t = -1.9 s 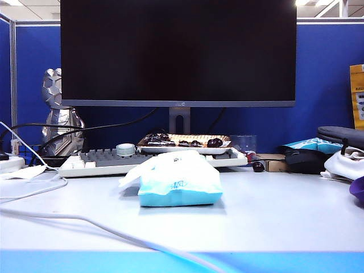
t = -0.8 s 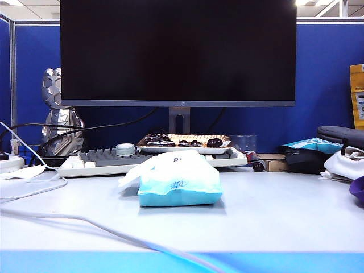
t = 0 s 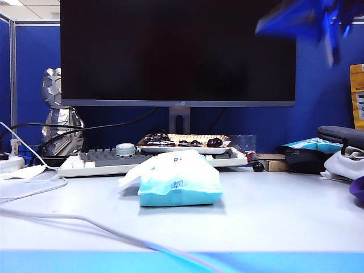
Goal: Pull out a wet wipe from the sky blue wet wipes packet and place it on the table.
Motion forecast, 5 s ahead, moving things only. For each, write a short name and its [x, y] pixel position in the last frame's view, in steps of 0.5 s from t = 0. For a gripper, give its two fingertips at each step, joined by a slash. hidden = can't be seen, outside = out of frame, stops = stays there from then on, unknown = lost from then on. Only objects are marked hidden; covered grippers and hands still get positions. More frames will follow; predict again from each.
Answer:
white wet wipe: hidden hidden hidden hidden hidden [179, 167] [180, 162] [180, 155] stops
robot's right gripper: [257, 24]/[258, 27] [207, 100]/[209, 101] [187, 144]/[206, 138] [191, 165]/[204, 150] [171, 168]/[184, 151] [180, 169]/[181, 168] [180, 155]/[181, 153] [176, 138]/[177, 137] [182, 133]/[183, 131] [182, 125]/[194, 112] [188, 117]/[202, 108]

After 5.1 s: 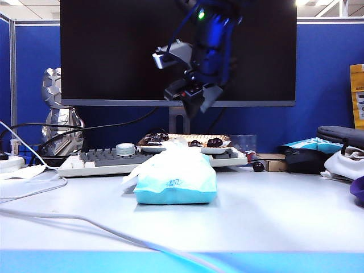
white wet wipe: [178, 153] [178, 154] [178, 158] [176, 154] [177, 146] [180, 135] [224, 103] [254, 110] [256, 141] [250, 180] [263, 205]
robot's right gripper: [188, 121]/[202, 113] [169, 139]/[185, 138] [164, 164]/[181, 162] [173, 155]/[174, 155] [176, 133]/[178, 132] [185, 99]/[187, 99] [220, 57]/[221, 56] [255, 59]/[257, 58] [259, 88]/[262, 87] [235, 90]/[271, 73] [245, 16]/[247, 16]

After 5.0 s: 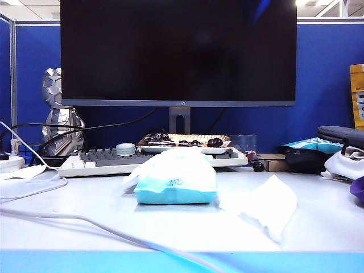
robot's right gripper: [245, 19]/[247, 18] outside outside outside outside outside outside outside outside outside outside

